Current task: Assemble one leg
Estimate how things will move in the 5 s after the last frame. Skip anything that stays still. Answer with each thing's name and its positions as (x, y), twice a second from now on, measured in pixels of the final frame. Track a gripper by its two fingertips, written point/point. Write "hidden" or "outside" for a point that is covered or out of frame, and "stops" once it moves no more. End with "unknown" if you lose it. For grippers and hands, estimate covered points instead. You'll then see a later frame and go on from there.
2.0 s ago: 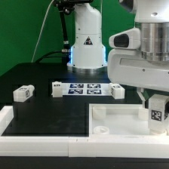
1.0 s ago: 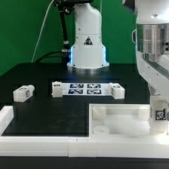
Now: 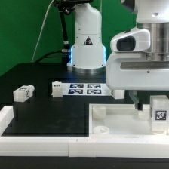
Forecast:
gripper: (143, 109)/outside (150, 109)/outside (152, 108)/(167, 109) (154, 107)/(164, 112) (156, 107)/(160, 113) (156, 104)/(164, 115) (145, 105)/outside (144, 107)/outside (152, 108)/outside (153, 107)/(167, 110) (154, 106)/(163, 112)

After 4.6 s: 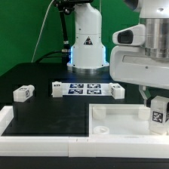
gripper: (153, 107)/(167, 110) (155, 106)/(162, 112) (156, 106)/(159, 113) (150, 104)/outside (145, 106)/outside (144, 109)/outside (152, 109)/(167, 109) (152, 107)/(165, 112) (155, 106)/(160, 112) (161, 106)/(160, 112) (162, 104)/(161, 115)

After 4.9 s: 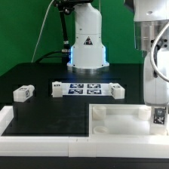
gripper: (162, 106)/(161, 113) (162, 103)/(160, 116) (162, 103)/(160, 116) (161, 103)/(162, 117) (153, 103)/outside (143, 107)/outside (142, 109)/outside (149, 109)/(167, 110) (150, 108)/(165, 111) (151, 107)/(158, 112) (157, 106)/(155, 112)

